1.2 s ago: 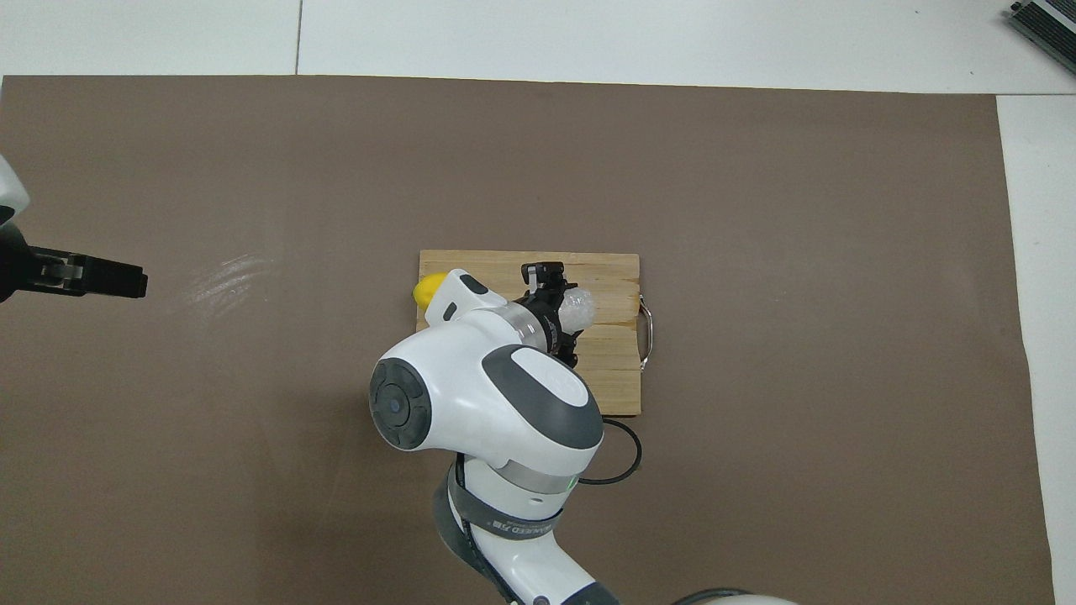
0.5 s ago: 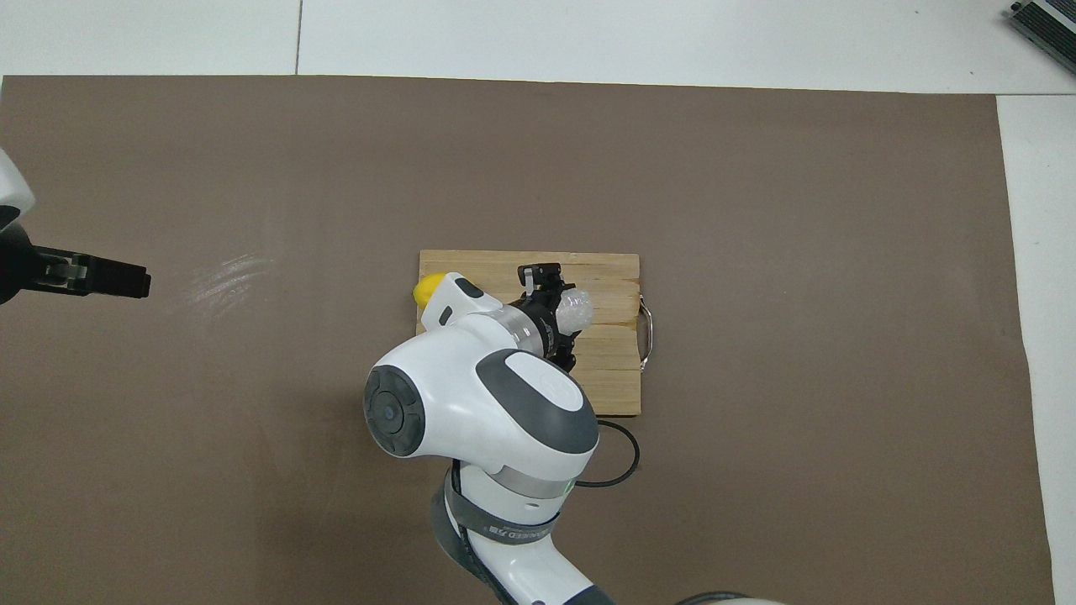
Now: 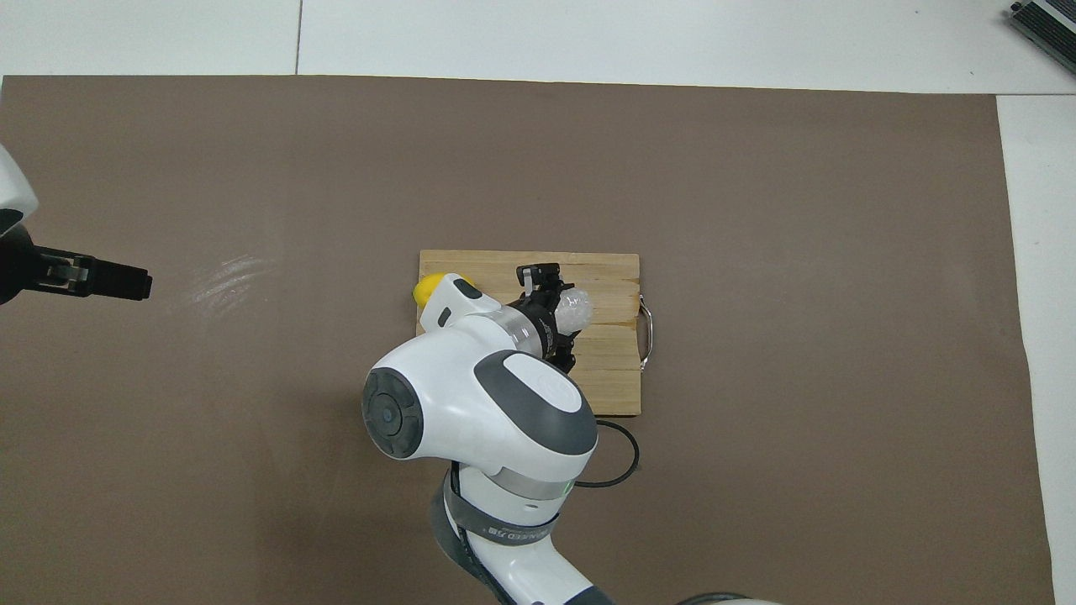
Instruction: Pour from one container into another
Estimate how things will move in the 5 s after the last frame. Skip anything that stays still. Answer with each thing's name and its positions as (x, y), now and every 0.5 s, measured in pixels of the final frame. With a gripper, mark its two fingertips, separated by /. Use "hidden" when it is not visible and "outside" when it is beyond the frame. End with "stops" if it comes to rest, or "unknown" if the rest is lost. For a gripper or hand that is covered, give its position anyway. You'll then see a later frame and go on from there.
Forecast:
small clear glass cup: (568, 311) (565, 311) (563, 313) (568, 311) (568, 309) (579, 311) hidden hidden (688, 262) (716, 258) (759, 271)
robot's left gripper: (137, 284)/(45, 272) (137, 284)/(44, 272) (130, 277)/(37, 262) (127, 273)/(35, 257) (121, 271)/(28, 254) (120, 269)/(26, 253) (116, 266)/(22, 250) stops
robot's right gripper: (567, 286)/(573, 325) (562, 287)/(569, 326) (561, 287)/(569, 326) (567, 284)/(573, 323) (570, 288)/(573, 328) (575, 288)/(574, 329) (592, 282)/(587, 323) (628, 267)/(621, 307) (678, 253)/(671, 292) (715, 246)/(711, 284) (747, 257)/(743, 294)

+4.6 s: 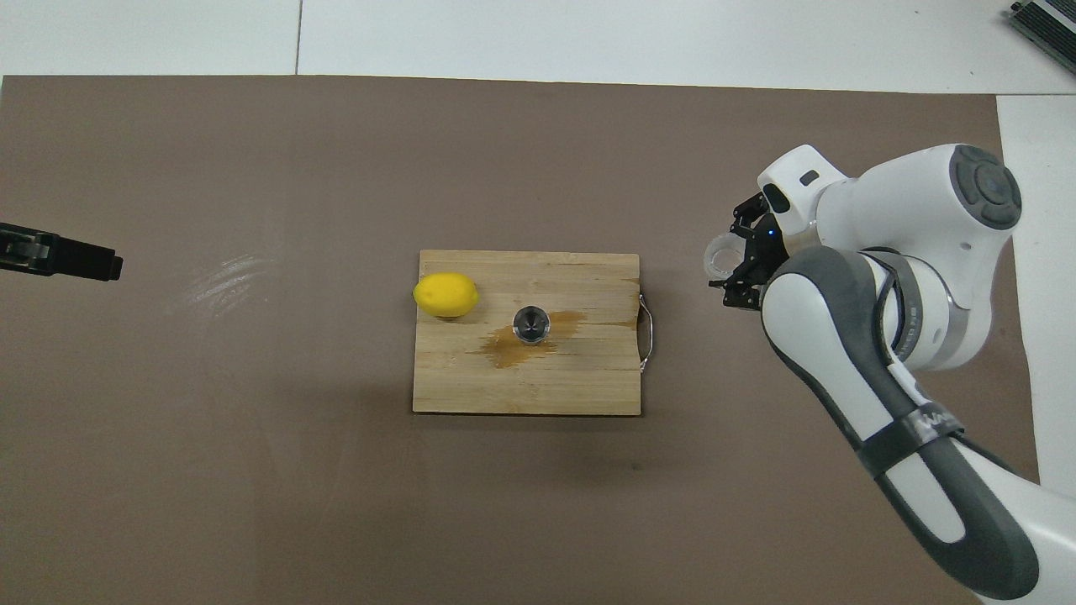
small clear glass cup: (726, 257) (770, 276) (783, 287) (787, 301) stops
robot's right gripper: (723, 248)/(719, 285) (753, 262)/(750, 299) (775, 276)/(773, 311) (772, 282)/(769, 322) (773, 281)/(770, 333) (768, 263)/(763, 323) (777, 254)/(768, 317) (812, 244)/(785, 307) (880, 215)/(825, 269) (963, 210)/(881, 239) (990, 253)/(900, 244)

